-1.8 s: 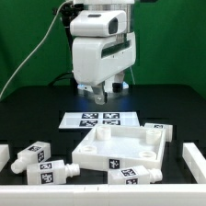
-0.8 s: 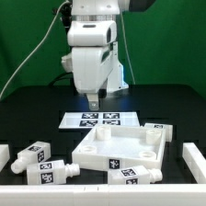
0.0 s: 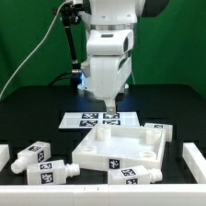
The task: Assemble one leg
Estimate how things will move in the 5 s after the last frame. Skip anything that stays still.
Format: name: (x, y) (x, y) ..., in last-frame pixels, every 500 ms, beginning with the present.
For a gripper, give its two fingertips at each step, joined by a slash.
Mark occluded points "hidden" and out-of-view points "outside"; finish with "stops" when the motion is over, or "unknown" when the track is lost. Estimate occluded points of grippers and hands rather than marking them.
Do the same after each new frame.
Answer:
white square tabletop: (121, 148) (121, 148) (121, 148) (120, 152) (126, 155) (133, 158) (140, 160) (144, 161) stops
white threaded table leg: (133, 177) (133, 177) (133, 177) (134, 178) (134, 180) (135, 182) (136, 184) stops
gripper: (112, 113)/(118, 102) (117, 128)/(122, 116) (119, 140)/(124, 126) (119, 137)/(122, 129) (120, 134)/(120, 132) (117, 137)/(117, 135) (128, 140)/(128, 139) (134, 140)/(134, 139) (135, 133)/(138, 122) (156, 112)/(171, 104) (161, 112)/(176, 104)

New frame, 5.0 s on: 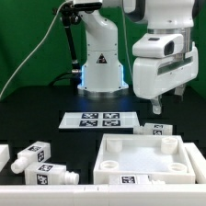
white square tabletop: (144, 161) (144, 161) (144, 161) (144, 161) (144, 161) (144, 161) (144, 161) (144, 161) (140, 161) (133, 159) (130, 158)
gripper: (161, 112)/(176, 104) (156, 110)/(166, 103) (157, 109)/(167, 99) (152, 114)/(160, 102) (152, 115)/(158, 101) (161, 121)/(167, 106) (162, 121)/(168, 105) (166, 125)/(171, 108) (160, 133)/(165, 116) (158, 133)/(165, 117) (157, 133)/(167, 117)

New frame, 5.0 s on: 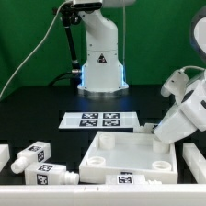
white threaded table leg: (155, 131) (156, 129) (157, 129) (157, 129) (157, 129) (157, 129) (157, 129) (157, 127) (151, 106) (148, 95) (140, 97)
gripper: (157, 133)/(167, 117) (162, 129)/(166, 123) (165, 125)/(165, 125) (163, 123)/(166, 118) (155, 120)/(165, 107) (158, 127)/(168, 114) (158, 133)/(168, 119) (160, 129)/(164, 123) (154, 101)/(159, 96) (149, 95)/(155, 90) (128, 92)/(137, 88)

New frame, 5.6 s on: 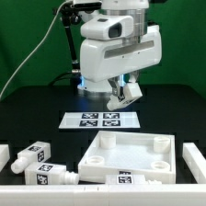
white threaded table leg: (125, 96) (141, 93) (148, 94) (145, 100) (146, 108) (165, 115) (170, 119) (169, 124) (166, 132) (165, 138) (169, 143)
gripper: (119, 95)/(128, 91) (135, 89)/(147, 84) (142, 91)/(154, 87) (138, 98)/(152, 95) (123, 102)/(138, 102) (164, 111)/(179, 110) (160, 113)/(175, 111) (160, 121)/(175, 118) (153, 128)/(168, 126) (154, 134)/(169, 131) (158, 139)/(172, 135)

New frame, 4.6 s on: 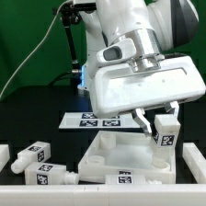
white threaded table leg: (165, 139) (170, 145) (173, 145) (188, 152) (198, 156) stops
gripper: (154, 135)/(169, 132) (158, 140)/(173, 137) (159, 141)/(174, 137) (152, 142)/(184, 134) (152, 143)/(185, 135) (155, 126)/(188, 118) (163, 120)/(195, 110) (181, 96)/outside (186, 97)/outside (182, 108)/outside (182, 110)/outside

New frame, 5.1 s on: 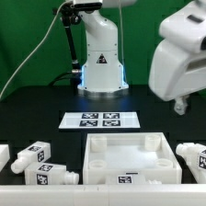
white threaded table leg: (198, 156) (198, 156) (198, 156) (198, 156) (198, 156) (198, 156) (198, 156) (198, 156) (198, 156) hidden (184, 141)
gripper: (187, 111)/outside outside outside (198, 112)/outside (194, 114)/outside (199, 140)/outside (199, 141)/outside (198, 157)/outside (200, 167)/outside (204, 162)/outside (168, 141)/(178, 134)

